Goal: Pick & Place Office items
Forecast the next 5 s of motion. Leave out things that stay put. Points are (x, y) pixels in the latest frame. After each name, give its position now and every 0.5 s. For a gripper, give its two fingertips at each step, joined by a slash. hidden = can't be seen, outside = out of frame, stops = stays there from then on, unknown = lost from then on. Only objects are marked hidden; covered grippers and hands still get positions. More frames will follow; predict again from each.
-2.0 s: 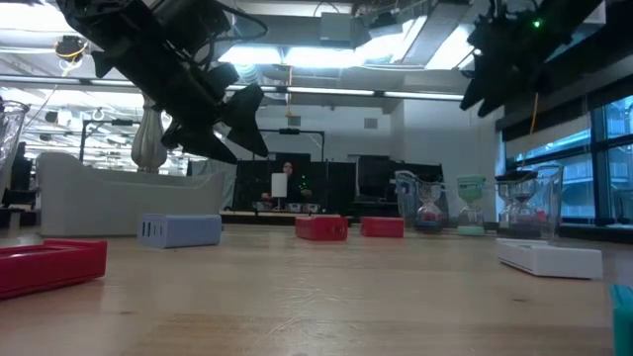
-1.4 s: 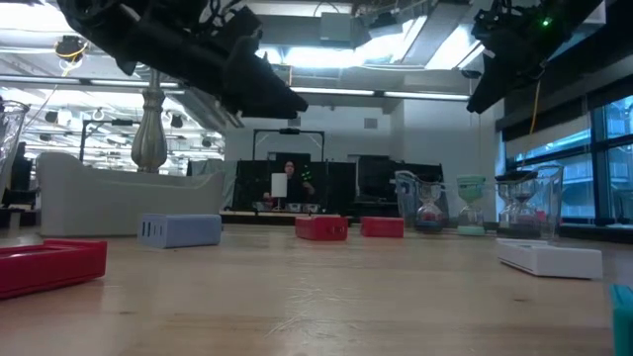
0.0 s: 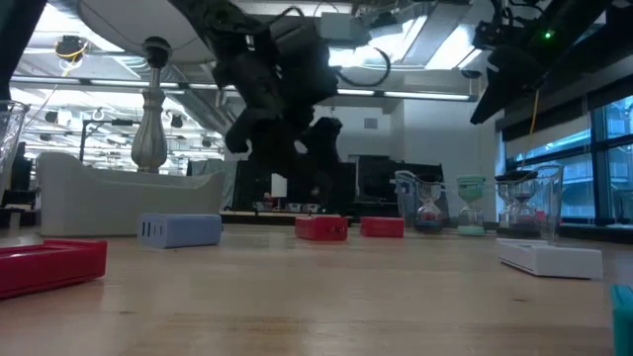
red charger block: (321, 227) (321, 227) (318, 227) (312, 227) (280, 183) hidden hidden hidden hidden hidden hidden
robot's left gripper: (342, 183)/(314, 190) (337, 219)/(305, 231) (322, 232)/(295, 239) (318, 234)/(306, 237) (281, 184)/(279, 192) (179, 141)/(186, 143) (175, 199)/(187, 201) (165, 205)/(178, 209) (188, 180)/(200, 183) (206, 150)/(217, 151) (206, 150)/(217, 151)
robot's right gripper: (473, 123)/(478, 121) (461, 114)/(465, 112) (460, 114)/(465, 112) (460, 114)/(465, 112) (460, 114)/(466, 112) (456, 112)/(463, 111) (455, 110)/(463, 110) (455, 110)/(463, 110) (447, 106)/(456, 107) (411, 134)/(412, 130) (376, 183)/(368, 180)

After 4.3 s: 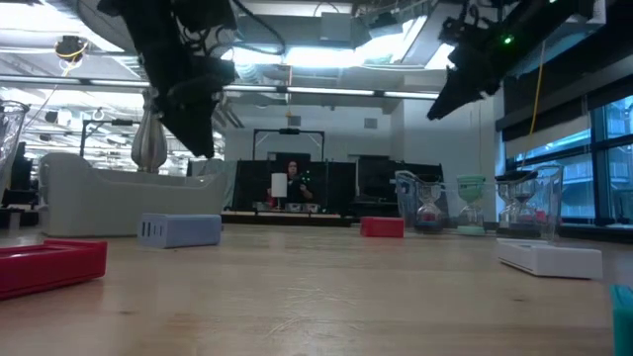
red charger block: (382, 226) (382, 226) (381, 226) (381, 226) (372, 214) (330, 153) (306, 116) (300, 104) (296, 95) (293, 99) (267, 122)
robot's left gripper: (201, 156)/(212, 158) (206, 149)/(217, 151) (206, 150)/(218, 151) (206, 150)/(218, 151) (249, 132)/(266, 122) (273, 115)/(294, 95) (279, 110)/(299, 90) (284, 107)/(303, 84) (290, 100)/(300, 87) (293, 97)/(302, 85) (260, 128)/(270, 120)
robot's right gripper: (429, 118)/(436, 117) (380, 156)/(371, 150) (372, 220)/(370, 216) (372, 233)/(372, 230) (361, 218)/(365, 217) (321, 157)/(325, 145) (291, 116)/(295, 108) (283, 99)/(288, 91) (284, 98)/(288, 89) (298, 113)/(302, 100) (390, 106)/(382, 112)

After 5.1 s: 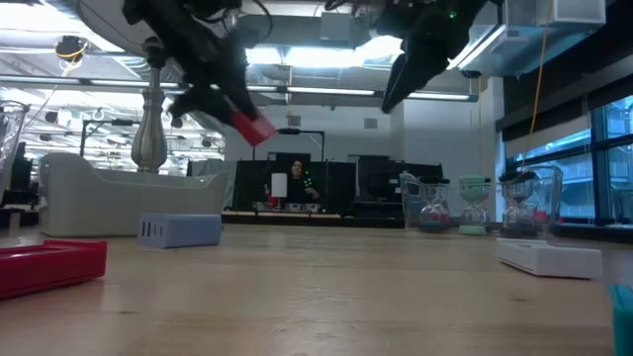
red charger block: (253, 126) (157, 141) (143, 157) (140, 169) (137, 180) hidden hidden hidden hidden hidden hidden
robot's left gripper: (245, 129)/(255, 120) (150, 142)/(160, 135) (135, 158)/(145, 153) (133, 174)/(142, 172) (130, 180)/(142, 178) (162, 142)/(174, 138) (225, 121)/(237, 108) (243, 148)/(258, 129) (204, 201)/(226, 183) (179, 204)/(201, 193) (167, 230)/(189, 224)
robot's right gripper: (393, 103)/(385, 111) (389, 100)/(382, 107) (388, 99)/(383, 108) (388, 99)/(383, 108) (388, 99)/(383, 108) (396, 105)/(393, 115) (406, 136)/(395, 140) (402, 139)/(389, 141) (400, 138)/(388, 140) (394, 133)/(380, 134) (393, 133)/(380, 134)

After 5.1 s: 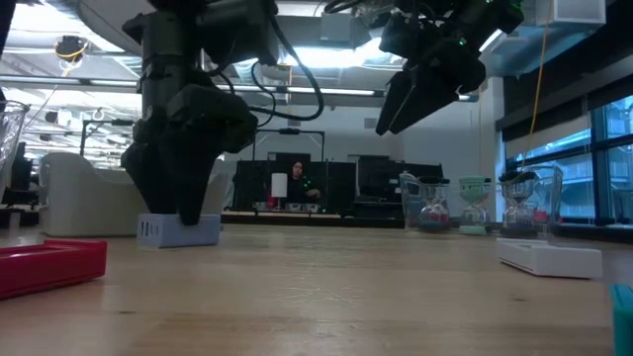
light blue USB charger: (179, 230) (196, 195) (213, 159) (159, 129) (118, 167) hidden hidden hidden hidden hidden hidden
robot's left gripper: (169, 231)/(191, 225) (170, 231)/(185, 226) (203, 195)/(215, 185) (154, 119)/(165, 121) (97, 167)/(109, 171) (80, 187)/(91, 193) (81, 188)/(93, 194) (104, 169)/(116, 171) (153, 134)/(164, 124) (205, 62)/(168, 15) (223, 85)/(222, 34)

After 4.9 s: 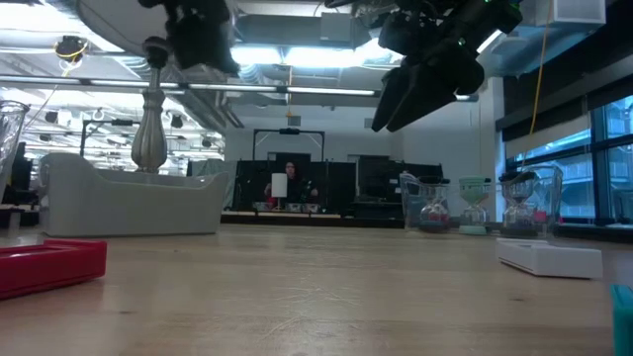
long red plastic case: (47, 267) (47, 267) (47, 267) (47, 267) (46, 267) (44, 269) (25, 267) (16, 178) (7, 89) (2, 36) hidden
robot's left gripper: (237, 71)/(226, 23) (166, 185)/(195, 150) (124, 200)/(154, 172) (50, 209)/(69, 189) (12, 256)/(48, 251) (11, 280)/(43, 279) (19, 284)/(16, 289) (193, 162)/(210, 148) (146, 51)/(160, 31) outside outside
robot's right gripper: (390, 131)/(375, 129) (387, 126)/(375, 130) (385, 124)/(377, 131) (384, 124)/(377, 131) (382, 122)/(375, 129) stops

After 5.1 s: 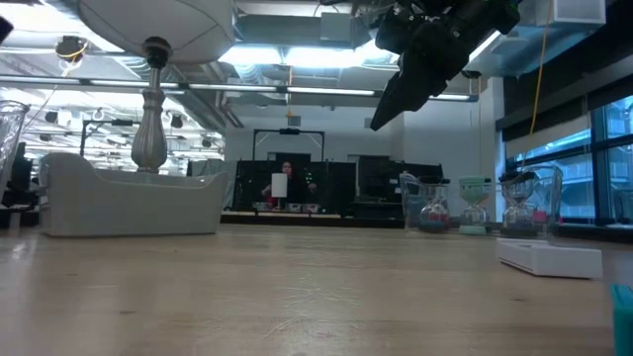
flat white plastic case: (548, 258) (548, 258) (548, 258) (548, 258) (548, 258) (546, 258) (541, 258) (536, 257) (482, 246) (388, 139) (336, 42)
robot's left gripper: outside outside outside outside outside (151, 2)/outside (180, 14)/outside (188, 16)/outside (190, 14)/outside (233, 52)/(264, 27) (298, 31)/(328, 3)
robot's right gripper: (380, 120)/(374, 128) (380, 120)/(374, 129) (380, 120)/(374, 129) (391, 118)/(385, 136) (506, 133)/(466, 155) (597, 164)/(491, 163) outside/(506, 219) (596, 288)/(486, 271) (509, 272)/(478, 267) (370, 127)/(364, 122) (321, 35)/(321, 33)

